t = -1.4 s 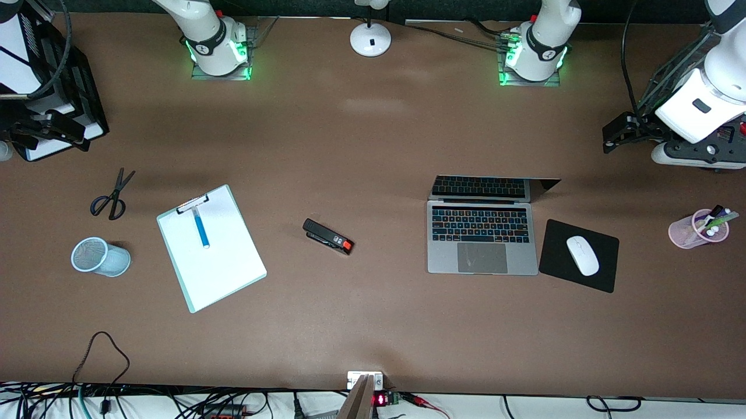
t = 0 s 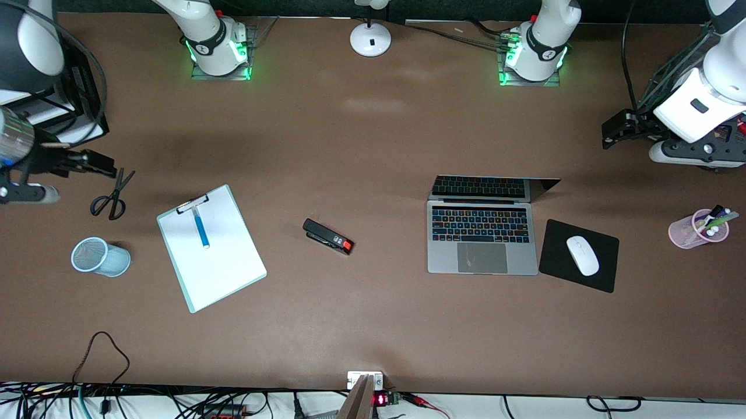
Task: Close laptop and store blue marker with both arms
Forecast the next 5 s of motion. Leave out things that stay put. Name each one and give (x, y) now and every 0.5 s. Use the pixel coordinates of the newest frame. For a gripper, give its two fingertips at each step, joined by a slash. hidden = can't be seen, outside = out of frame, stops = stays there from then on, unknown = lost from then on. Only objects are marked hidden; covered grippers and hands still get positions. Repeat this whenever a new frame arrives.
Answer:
robot's left gripper: (605, 144)/(652, 146) (609, 144)/(650, 148) (616, 143)/(624, 143) (616, 142)/(616, 142) (594, 138)/(594, 138) (536, 144)/(537, 144) (505, 148)/(506, 148) (499, 160)/(500, 160) (497, 168)/(497, 168) (495, 175)/(495, 175) (494, 185)/(494, 185)
robot's right gripper: (69, 173)/(112, 174) (105, 197)/(146, 195) (127, 215)/(165, 213) (147, 230)/(183, 225) (160, 236)/(193, 225) (174, 244)/(204, 233) (185, 247)/(214, 236) (187, 250)/(215, 239) (191, 251)/(213, 242) (195, 250)/(212, 243) (198, 250)/(211, 244)

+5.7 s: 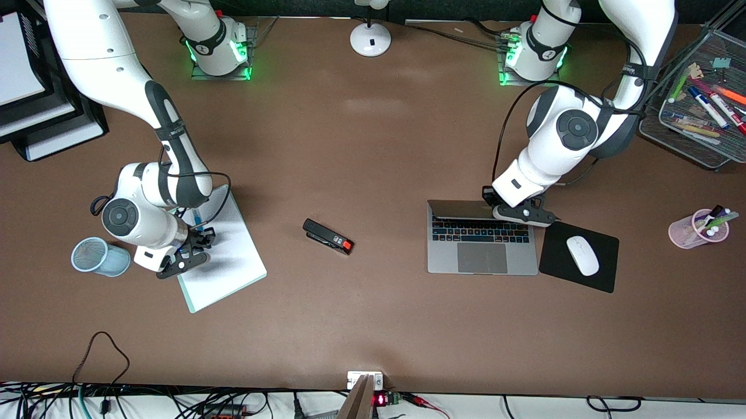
blue marker: (200, 228) (200, 229) (196, 233) (167, 237) (103, 240) (71, 242) (81, 250) (83, 247) (85, 243) stops
robot's left gripper: (496, 205)/(496, 206) (496, 222)/(496, 222) (497, 233)/(497, 233) (495, 242)/(495, 242) (495, 248)/(496, 248) (492, 250)/(493, 250) (489, 251)/(490, 251) (489, 252)/(490, 252) (488, 247)/(497, 248) (487, 233)/(520, 237) (502, 205)/(541, 209)
robot's right gripper: (202, 248)/(208, 246) (202, 248)/(207, 246) (199, 254)/(204, 252) (183, 263)/(189, 260) (132, 261)/(139, 258) (99, 264)/(106, 260) (85, 264)/(93, 259) (91, 248)/(98, 243) (89, 246)/(96, 240) (97, 250)/(103, 244) (97, 248)/(102, 243)

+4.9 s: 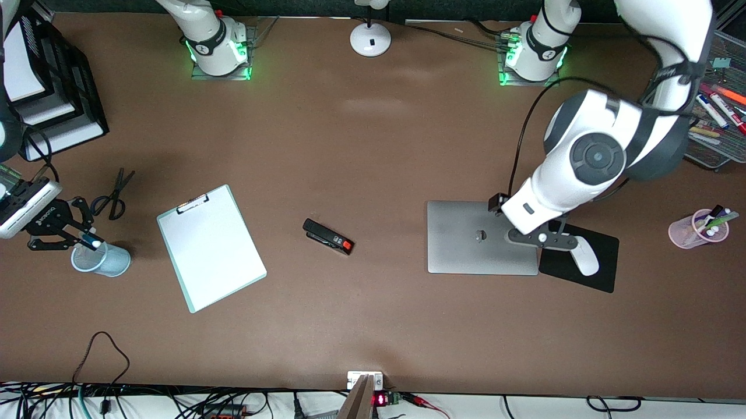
blue marker: (87, 240) (90, 242) (92, 244) (92, 247) (99, 250) (99, 250) (101, 256) stops
robot's left gripper: (499, 210)/(537, 214) (518, 183)/(562, 187) (565, 154)/(612, 160) (601, 136)/(647, 143) (611, 131)/(659, 137) (607, 131)/(654, 134) (612, 132)/(659, 135) stops
robot's right gripper: (97, 248)/(102, 242) (103, 250)/(108, 244) (103, 252)/(108, 246) (101, 254)/(106, 248) (110, 257)/(114, 252) (108, 255)/(112, 249) (97, 259)/(113, 241) (81, 262)/(109, 234) (83, 252)/(114, 225) (101, 217)/(134, 203) (78, 171)/(119, 166)

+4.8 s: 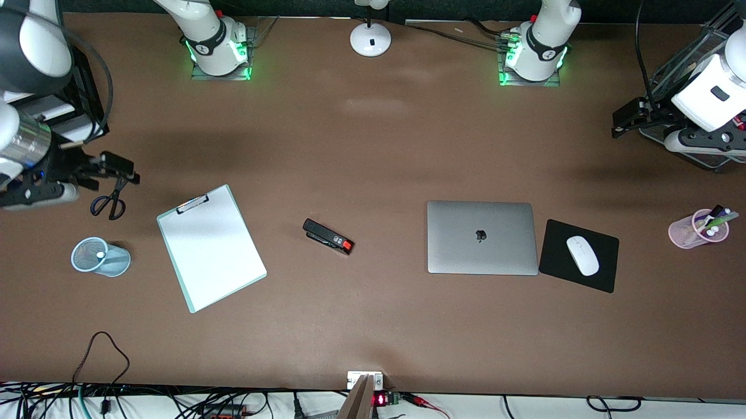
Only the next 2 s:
robot's right gripper: (97, 186)/(135, 180) (30, 143)/(76, 142) (44, 150)/(89, 152) (41, 141)/(85, 142) (37, 134)/(82, 136)

